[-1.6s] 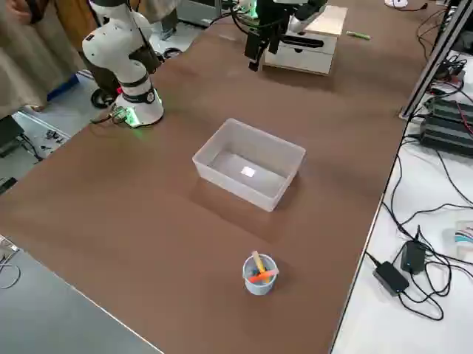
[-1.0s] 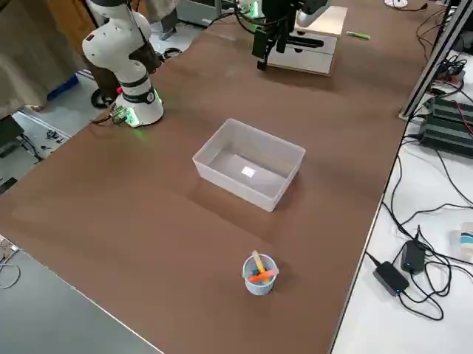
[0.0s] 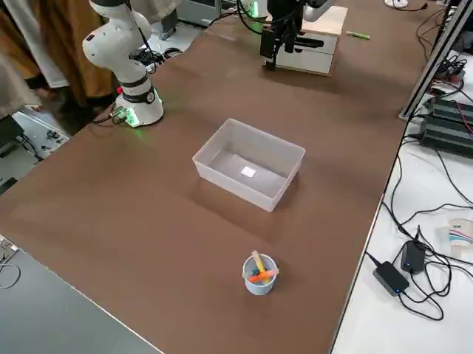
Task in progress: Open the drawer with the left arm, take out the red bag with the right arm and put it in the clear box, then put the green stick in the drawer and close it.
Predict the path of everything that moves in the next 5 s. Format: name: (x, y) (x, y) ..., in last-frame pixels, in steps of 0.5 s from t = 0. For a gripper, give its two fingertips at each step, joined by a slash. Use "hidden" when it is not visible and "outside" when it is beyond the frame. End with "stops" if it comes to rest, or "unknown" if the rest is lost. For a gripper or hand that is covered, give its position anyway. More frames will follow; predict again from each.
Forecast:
white drawer with black handle: (303, 34) (303, 34) (303, 34) (303, 34) (303, 34) (303, 35) (302, 35) (301, 39) (300, 42) (299, 44) (298, 46)
left gripper: (271, 69)/(289, 52) (270, 71)/(289, 54) (270, 73)/(289, 56) (271, 77)/(290, 59) (271, 79)/(290, 61) (271, 81)/(290, 62) (271, 82)/(290, 63) stops

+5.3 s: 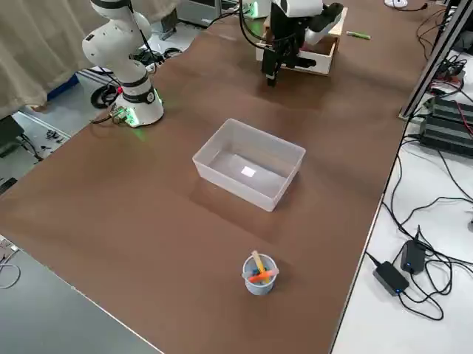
green stick: (358, 35) (358, 35) (358, 35) (358, 35) (358, 35) (358, 35) (358, 35) (358, 35) (360, 30) (363, 18) (365, 6)
left gripper: (271, 85)/(290, 67) (279, 76)/(295, 60) (286, 68)/(300, 53) (293, 60)/(305, 46) (288, 49)/(304, 42) (283, 39)/(303, 37) (281, 33)/(302, 36) (283, 34)/(303, 38) (284, 36)/(303, 41) (283, 38)/(302, 43) (283, 41)/(300, 46)
right gripper: outside outside outside outside outside outside (360, 32)/(363, 24) (360, 35)/(362, 30) (361, 38)/(362, 33) outside outside

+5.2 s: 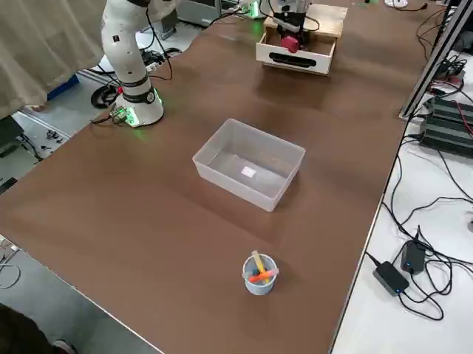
red bag: (290, 45) (297, 40) (305, 35) (317, 34) (309, 64) (302, 94) (282, 128) (265, 150) (256, 163) (246, 175) (246, 175)
left gripper: (282, 42)/(300, 46) (291, 36)/(307, 41) (299, 31)/(315, 36) (307, 29)/(328, 29) (298, 63)/(316, 57) (289, 98)/(303, 85) (271, 134)/(283, 118) (267, 138)/(280, 122) (276, 119)/(290, 104) (285, 100)/(301, 85) (291, 73)/(304, 64)

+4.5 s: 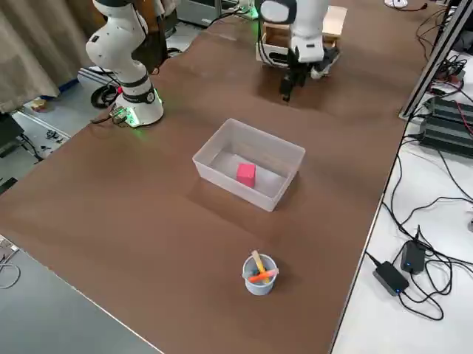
white drawer with black handle: (297, 48) (297, 48) (297, 48) (298, 47) (299, 44) (303, 34) stops
left gripper: (285, 100)/(301, 85) (291, 73)/(304, 64) (294, 57)/(306, 52) (295, 57)/(306, 53) (296, 54)/(306, 52) (296, 46)/(306, 44) (298, 64)/(308, 56) (290, 80)/(303, 66) (280, 91)/(296, 72) (272, 85)/(290, 66) (265, 79)/(283, 60)

